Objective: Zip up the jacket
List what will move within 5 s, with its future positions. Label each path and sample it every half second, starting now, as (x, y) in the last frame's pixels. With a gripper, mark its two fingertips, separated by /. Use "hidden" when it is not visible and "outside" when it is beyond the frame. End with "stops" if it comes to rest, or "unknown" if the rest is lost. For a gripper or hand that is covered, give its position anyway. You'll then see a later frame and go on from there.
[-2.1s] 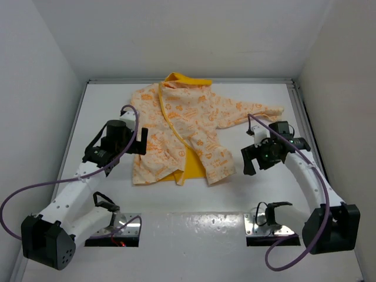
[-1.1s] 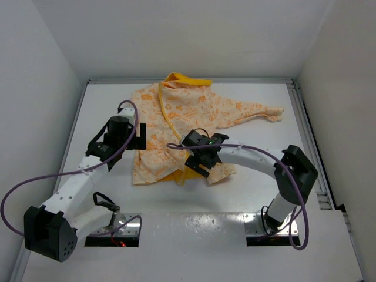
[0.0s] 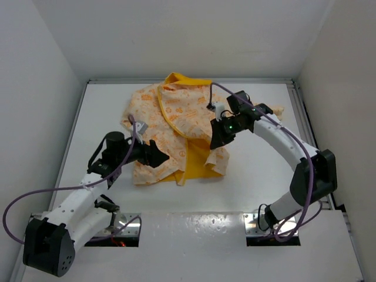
robot's left gripper: (156, 150)/(169, 156) (182, 160)/(187, 163) (191, 163)/(194, 166) (195, 157)/(195, 162) (197, 160)/(197, 161) (193, 159)/(194, 161) (188, 160)/(190, 161) (193, 155)/(194, 157) (198, 162)/(199, 163) (199, 158)/(199, 158) (202, 157)/(202, 157)
robot's right gripper: (210, 148)/(211, 148) (199, 160)/(199, 160) (194, 149)/(194, 149) (195, 150)/(195, 150) (196, 152)/(196, 152) (196, 152)/(196, 152) (194, 149)/(194, 149) (195, 150)/(195, 150) (195, 149)/(195, 149) (200, 152)/(201, 151) (205, 161)/(206, 158)

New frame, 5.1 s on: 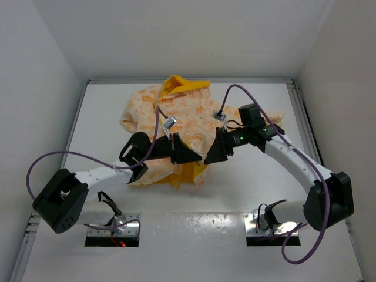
robot's left gripper: (202, 157)/(202, 157) (204, 157)/(204, 157) (205, 158)/(205, 158) (187, 143)/(196, 148) (175, 165)/(188, 176) (173, 165)/(179, 171) (173, 169)/(181, 179) (174, 172)/(174, 172) (154, 143)/(154, 143) (108, 155)/(108, 155) (100, 154)/(116, 161)
robot's right gripper: (204, 162)/(205, 158) (204, 165)/(204, 163) (203, 164)/(203, 163) (211, 175)/(211, 175) (218, 171)/(218, 171) (219, 165)/(220, 165) (220, 164)/(220, 164) (220, 163)/(220, 163) stops

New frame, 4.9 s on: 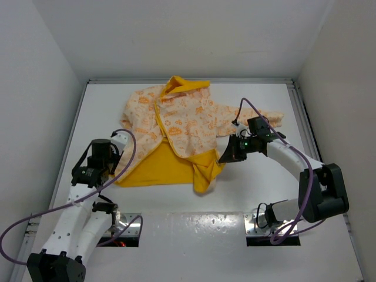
peach patterned jacket with yellow lining: (180, 132) (180, 132) (180, 132) (180, 132) (180, 132) (180, 132) (180, 132) (183, 131) (187, 130) (190, 129) (192, 128)
robot's left gripper: (103, 160)/(110, 163) (111, 148)/(126, 160) (123, 149)/(135, 166) (122, 165)/(133, 183) (117, 171)/(128, 186) (116, 171)/(125, 182) (116, 174)/(121, 181) (126, 163)/(126, 163) (162, 158)/(162, 158) (159, 130)/(159, 130) (172, 135)/(172, 135)
robot's right gripper: (219, 161)/(220, 161) (220, 162)/(220, 162) (220, 162)/(220, 162) (220, 162)/(220, 162) (220, 162)/(220, 162) (220, 162)/(220, 162) (219, 161)/(220, 161) (219, 159)/(219, 159) (215, 146)/(215, 146) (212, 147)/(212, 147) (210, 143)/(210, 143)

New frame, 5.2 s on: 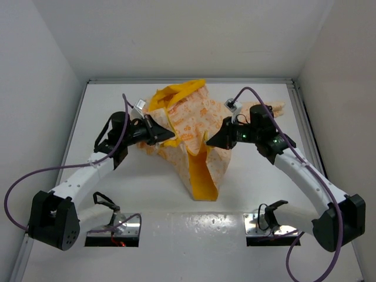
peach patterned jacket with yellow lining: (193, 127) (192, 129) (192, 132) (191, 133) stops
robot's left gripper: (174, 134)/(174, 134) (184, 137)/(184, 137) (184, 138)/(184, 138) (184, 139)/(184, 139) (185, 138)/(185, 138) (185, 136)/(185, 136) (183, 134)/(183, 134) (183, 133)/(183, 133) (185, 135)/(185, 136) (186, 138)/(186, 138) (186, 143)/(186, 143)
robot's right gripper: (207, 142)/(207, 142) (198, 141)/(199, 141) (193, 145)/(193, 145) (194, 143)/(194, 143) (194, 140)/(195, 139) (194, 140)/(194, 140) (194, 141)/(194, 141) (194, 141)/(194, 140) (192, 141)/(193, 141) stops

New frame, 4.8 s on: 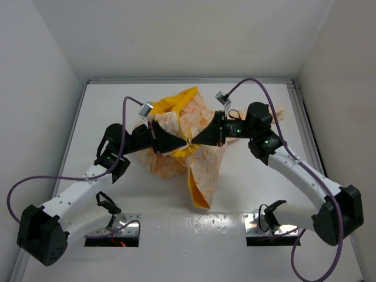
robot's left gripper: (186, 142)/(186, 142) (187, 145)/(187, 145) (186, 145)/(187, 146) (187, 144)/(187, 145) (188, 145)/(188, 145) (190, 149)/(190, 149) (193, 155)/(193, 155) (192, 156)/(192, 156) (192, 161)/(192, 161) (194, 156)/(194, 156) (194, 156)/(194, 156)
robot's right gripper: (192, 140)/(192, 140) (191, 140)/(191, 140) (191, 140)/(191, 140) (190, 139)/(190, 139) (190, 139)/(190, 139) (190, 139)/(190, 139) (191, 140)/(192, 137) (217, 138)/(219, 136) (207, 149)/(208, 146) (203, 158)/(204, 156) (198, 153)/(201, 150)

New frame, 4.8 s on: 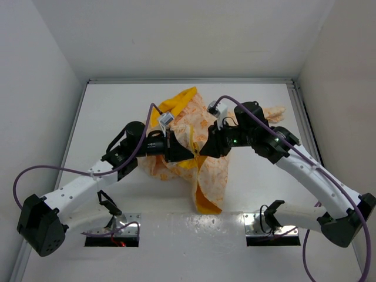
robot's left gripper: (194, 155)/(194, 155) (194, 155)/(195, 155) (196, 157)/(196, 157) (196, 158)/(196, 158) (196, 158)/(196, 158) (196, 159)/(196, 159) (196, 158)/(196, 158) (196, 157)/(196, 157) (197, 174)/(197, 174) (198, 168)/(198, 168) (198, 165)/(198, 165)
robot's right gripper: (200, 152)/(202, 150) (196, 154)/(199, 151) (195, 153)/(198, 150) (195, 151)/(196, 150) (195, 152)/(196, 151) (196, 151)/(196, 151) (197, 148)/(197, 147) (195, 143)/(195, 143) (195, 120)/(196, 119) (206, 156)/(209, 153) (202, 159)/(205, 157)

